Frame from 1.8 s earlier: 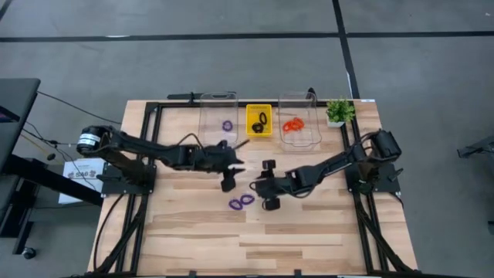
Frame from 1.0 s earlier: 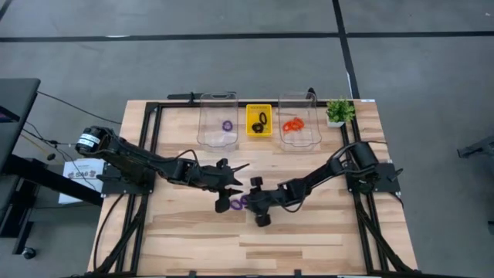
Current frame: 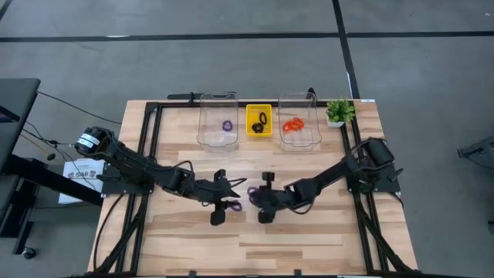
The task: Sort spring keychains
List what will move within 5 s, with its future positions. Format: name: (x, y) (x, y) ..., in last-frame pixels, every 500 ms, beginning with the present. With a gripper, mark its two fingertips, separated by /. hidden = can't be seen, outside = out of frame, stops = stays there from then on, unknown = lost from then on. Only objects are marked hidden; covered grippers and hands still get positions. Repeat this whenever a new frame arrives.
purple spring keychain: (252, 192) (254, 215) (254, 232) (253, 233) (251, 231) stops
robot's left gripper: (240, 197)/(240, 203) (242, 200)/(242, 206) (252, 206)/(252, 213) (251, 222)/(250, 229) (252, 223)/(250, 230) (252, 224)/(250, 231) (250, 228)/(248, 235) (251, 226)/(247, 237) (251, 226)/(248, 237) (251, 227)/(247, 238) (249, 232)/(248, 234)
robot's right gripper: (251, 197)/(251, 195) (252, 218)/(252, 216) (253, 240)/(252, 238) (252, 238)/(252, 236) (247, 234)/(247, 232) (248, 236)/(248, 234) (248, 237)/(248, 235) (248, 237)/(248, 235) (248, 236)/(247, 234) stops

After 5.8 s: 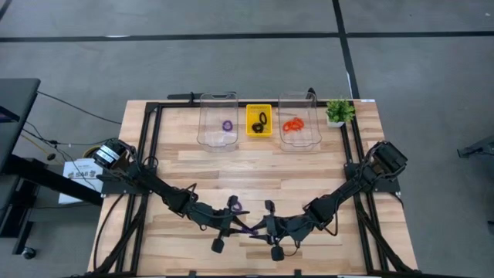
purple spring keychain: (250, 231) (252, 211) (253, 188) (246, 161) (227, 123) (215, 106) (220, 110) (225, 115) (228, 118) stops
robot's left gripper: (249, 231)/(248, 233) (252, 212)/(252, 214) (254, 188)/(254, 190) (250, 163)/(250, 166) (233, 127)/(234, 129) (217, 105)/(218, 106) (219, 112)/(220, 114) (221, 116)/(223, 118) (221, 113)/(222, 116) (230, 128)/(231, 131) (238, 161)/(238, 165)
robot's right gripper: (248, 234)/(248, 229) (249, 223)/(248, 213) (263, 204)/(262, 196) (266, 176)/(265, 169) (267, 160)/(268, 153) (269, 151)/(269, 145) (268, 154)/(268, 147) (268, 154)/(269, 148) (267, 155)/(268, 148) (258, 163)/(258, 157) (252, 192)/(251, 185)

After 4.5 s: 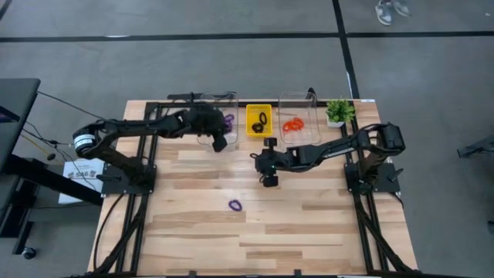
purple spring keychain: (235, 205) (235, 205) (235, 205) (235, 205) (235, 205) (235, 205) (235, 205) (235, 203) (234, 201) (236, 206) (243, 219)
robot's left gripper: (230, 128)/(231, 131) (238, 161)/(238, 165) (230, 195)/(230, 199) (224, 203)/(224, 207) (224, 209)/(223, 213) (224, 209)/(224, 213) (225, 208)/(225, 212) (228, 199)/(228, 203) (228, 199)/(228, 203) (228, 200)/(228, 203) (231, 191)/(232, 195)
robot's right gripper: (258, 163)/(258, 157) (252, 192)/(251, 185) (245, 217)/(242, 210) (241, 222)/(238, 215) (240, 222)/(237, 216) (238, 217)/(236, 210) (238, 216)/(236, 209) (237, 213)/(235, 207) (235, 207)/(234, 201) (238, 205)/(238, 204) (241, 220)/(241, 219)

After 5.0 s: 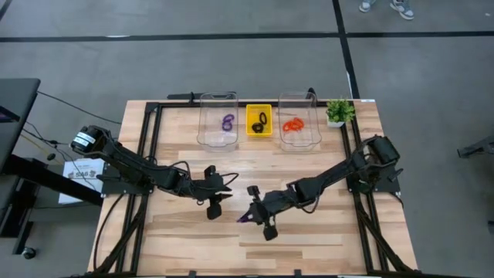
purple spring keychain: (243, 219) (243, 217) (243, 214) (243, 209) (242, 194) (244, 178) (241, 180) (239, 181) (239, 180) (233, 169) (224, 150)
robot's left gripper: (231, 191)/(232, 195) (233, 198)/(233, 202) (239, 201)/(238, 208) (240, 201)/(238, 209) (243, 185)/(242, 193) (241, 173)/(240, 180) (240, 178)/(239, 185) (241, 177)/(241, 183) (241, 180)/(241, 180) (241, 179)/(241, 180) (241, 169)/(241, 171)
robot's right gripper: (241, 220)/(241, 219) (242, 221)/(242, 220) (242, 217)/(241, 215) (241, 210)/(240, 208) (239, 193)/(239, 192) (242, 176)/(241, 175) (241, 179)/(241, 177) (240, 182)/(240, 180) (241, 182)/(240, 179) (244, 184)/(243, 178) (252, 182)/(252, 172)

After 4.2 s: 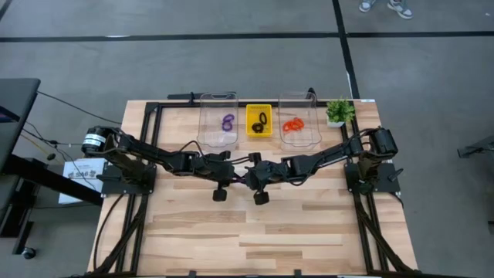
purple spring keychain: (239, 180) (230, 161) (220, 143) (210, 124) (212, 120) (214, 115) (216, 115) (220, 127) (222, 134) stops
robot's left gripper: (241, 179)/(241, 181) (241, 177)/(241, 179) (240, 155)/(240, 157) (211, 123)/(213, 124) (213, 115)/(215, 117) (217, 114)/(218, 116) (216, 117)/(218, 118) (217, 118)/(219, 120) (219, 116)/(222, 120) (223, 127)/(225, 132) (226, 152)/(226, 158)
robot's right gripper: (241, 182)/(241, 179) (245, 183)/(244, 174) (257, 183)/(256, 173) (266, 183)/(266, 173) (270, 193)/(270, 183) (271, 192)/(272, 182) (271, 190)/(272, 180) (271, 190)/(272, 180) (271, 189)/(272, 179) (277, 193)/(279, 183) (303, 187)/(303, 176)

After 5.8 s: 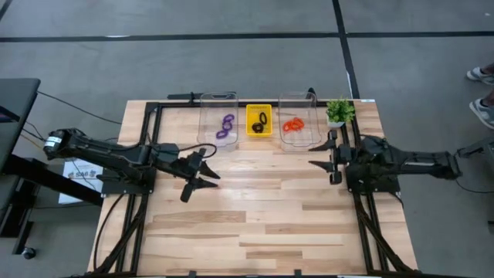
robot's left gripper: (220, 179)/(218, 185) (211, 177)/(209, 184) (203, 165)/(201, 172) (187, 145)/(187, 151) (189, 142)/(189, 148) (189, 136)/(191, 142) (194, 140)/(196, 145) (198, 157)/(197, 163) (197, 157)/(197, 163) (198, 160)/(197, 166) (196, 176)/(193, 182)

